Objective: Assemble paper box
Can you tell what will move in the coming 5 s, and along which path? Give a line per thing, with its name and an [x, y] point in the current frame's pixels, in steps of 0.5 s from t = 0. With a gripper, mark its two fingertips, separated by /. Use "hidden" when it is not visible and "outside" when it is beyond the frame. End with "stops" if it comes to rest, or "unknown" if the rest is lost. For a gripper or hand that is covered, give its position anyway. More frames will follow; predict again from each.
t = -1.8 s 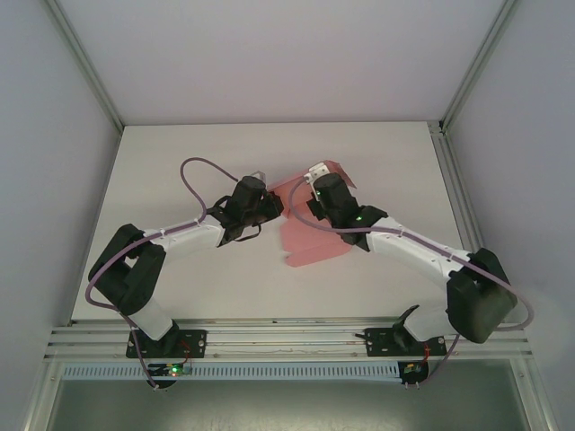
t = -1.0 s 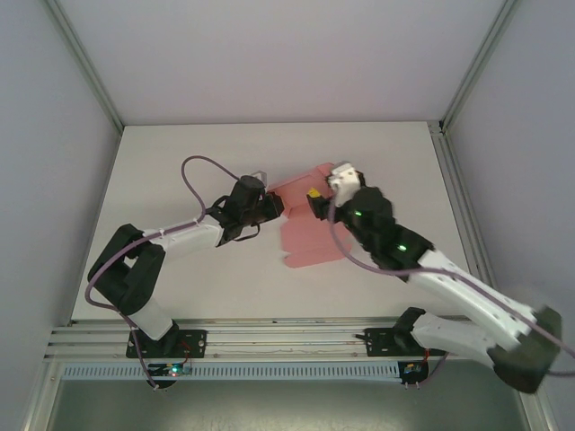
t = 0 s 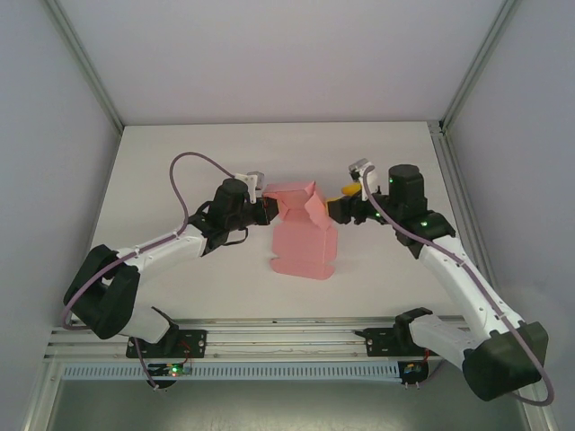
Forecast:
pink paper box: [302, 229] [295, 231] [297, 227] [300, 225] [304, 219] [311, 212] [301, 206] [262, 197] [236, 227] [235, 232] [241, 230]
robot's left gripper: [279, 204]/[280, 204] [273, 207]/[274, 207] [273, 205]/[274, 205] [274, 206]/[275, 206] [275, 204]/[276, 204] [278, 199]/[280, 199] [277, 201]/[278, 200] [242, 167]/[243, 167] [254, 195]/[254, 197] [275, 202]/[271, 218] [280, 148]/[297, 179]
robot's right gripper: [325, 201]/[341, 190] [309, 206]/[321, 196] [306, 211]/[315, 202] [310, 205]/[321, 196] [318, 187]/[323, 184] [331, 174]/[331, 174] [326, 173]/[331, 171] [307, 199]/[334, 175] [340, 206]/[370, 191] [346, 209]/[376, 197] [331, 214]/[357, 201]

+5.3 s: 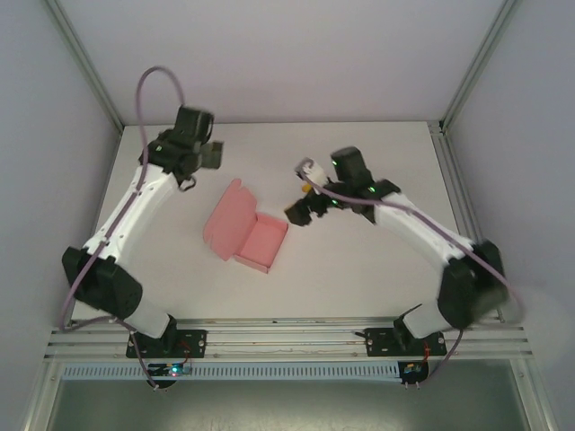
pink paper box: [244, 228] [243, 229] [252, 219] [262, 218] [272, 217] [279, 215] [279, 210] [279, 206] [277, 212] [276, 228] [275, 248]
robot's left gripper: [176, 145]/[213, 150] [151, 211]/[185, 203] [149, 216]/[183, 203] [187, 210]/[217, 204] [227, 204]/[247, 208] [246, 198]/[257, 202] [257, 198]/[257, 198] [255, 190]/[256, 190] [257, 202]/[257, 202] [258, 216]/[261, 217] [251, 231]/[268, 237]
robot's right gripper: [285, 210]/[302, 189] [260, 232]/[268, 217] [281, 218]/[282, 218] [298, 226]/[306, 225] [293, 200]/[319, 193] [295, 194]/[311, 186] [304, 190]/[306, 189] [299, 182]/[301, 181] [297, 199]/[299, 198] [301, 219]/[302, 218] [298, 233]/[299, 233]

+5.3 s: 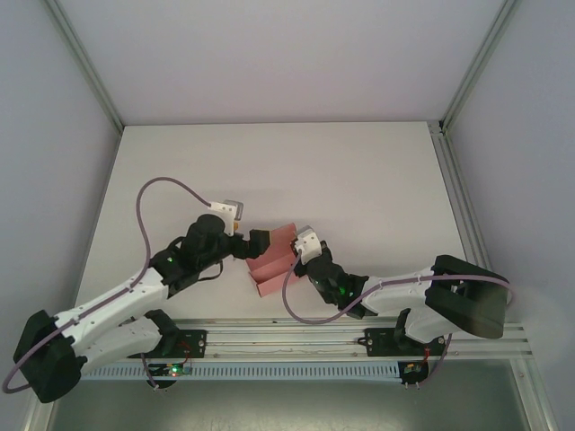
pink paper box: [274, 260] [270, 264] [272, 266] [283, 268] [293, 271] [299, 272] [299, 272] [300, 272] [302, 271] [302, 269] [298, 265]
robot's left gripper: [241, 226]/[268, 233] [228, 236]/[257, 234] [269, 245]/[277, 250] [287, 251]/[287, 251] [293, 245]/[294, 245] [293, 243]/[293, 243] [292, 243]/[293, 243] [300, 253]/[300, 253] [309, 270]/[310, 274] [309, 277]/[311, 282] [300, 270]/[309, 292]
robot's right gripper: [294, 238]/[294, 238] [292, 241]/[293, 241] [292, 242]/[293, 241] [298, 248]/[313, 239] [328, 242]/[356, 233] [343, 261]/[356, 259] [329, 286]/[335, 285] [317, 276]/[321, 275] [320, 276]/[325, 275] [323, 275]/[331, 274] [335, 269]/[351, 270]

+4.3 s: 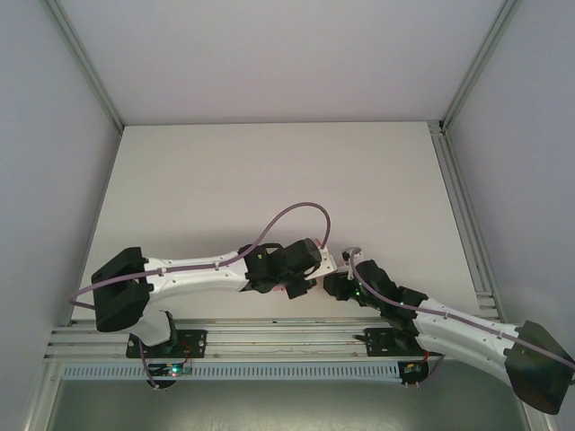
pink paper box: [304, 270] [299, 266] [295, 262] [291, 259] [289, 256] [286, 256] [281, 256] [284, 248] [291, 227] [300, 212] [299, 215]
robot's left gripper: [312, 275]/[314, 280] [303, 274]/[309, 288] [282, 236]/[307, 265] [241, 258]/[268, 260] [255, 259]/[270, 257] [261, 254]/[264, 253] [257, 257]/[257, 257] [253, 256]/[257, 254] [242, 211]/[266, 234] [281, 214]/[293, 249] [283, 209]/[290, 232]
robot's right gripper: [322, 276]/[329, 275] [330, 271]/[341, 271] [330, 247]/[354, 246] [305, 255]/[324, 250] [303, 255]/[319, 252] [312, 250]/[330, 249] [299, 253]/[314, 256] [291, 245]/[297, 248] [303, 227]/[308, 231] [312, 206]/[315, 214] [309, 210]/[312, 221]

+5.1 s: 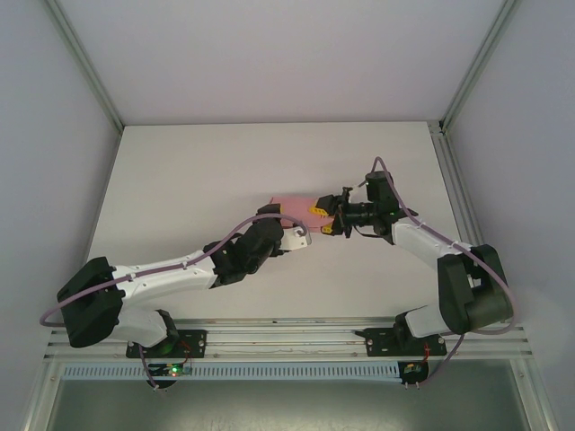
pink paper box: [299, 215] [294, 220] [284, 235] [277, 245] [277, 246] [276, 248] [280, 243] stops
robot's left gripper: [283, 210]/[290, 231] [286, 220]/[289, 232] [276, 231]/[280, 244] [268, 245]/[272, 258] [269, 242]/[274, 258] [270, 240]/[275, 256] [271, 239]/[276, 256] [272, 236]/[278, 251] stops
robot's right gripper: [309, 210]/[312, 221] [306, 209]/[310, 224] [337, 177]/[358, 187] [311, 215]/[327, 206] [303, 235]/[313, 225] [297, 234]/[305, 223] [304, 226]/[305, 225] [303, 221]/[303, 220] [301, 220]/[301, 220] [302, 216]/[302, 216] [309, 224]/[309, 224]

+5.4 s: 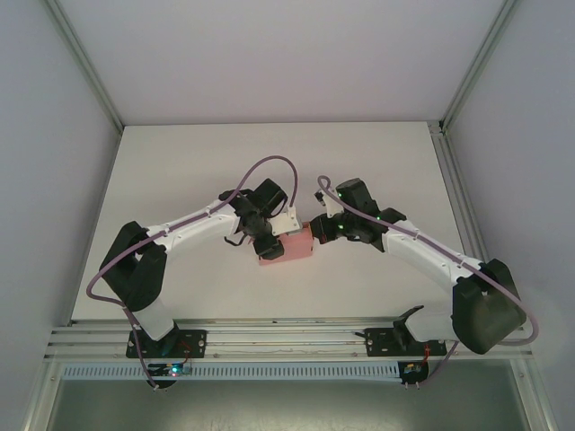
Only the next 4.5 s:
pink paper box: [285, 244] [284, 244] [284, 241] [283, 241] [282, 242] [278, 244] [277, 244] [282, 248] [283, 255] [283, 258]
robot's left gripper: [275, 238]/[280, 253] [272, 231]/[283, 255] [249, 219]/[269, 234] [251, 235]/[259, 239] [254, 237]/[254, 237] [253, 238]/[253, 238] [253, 237]/[254, 237] [257, 239]/[257, 239] [257, 251]/[280, 252] [232, 258]/[255, 241]
robot's right gripper: [309, 227]/[309, 227] [308, 226]/[308, 226] [308, 222]/[308, 222] [306, 223]/[306, 223] [306, 224]/[306, 224] [303, 226]/[303, 226] [301, 227]/[302, 227] [305, 232]/[305, 232] [309, 240]/[309, 240] [307, 242]/[308, 242]

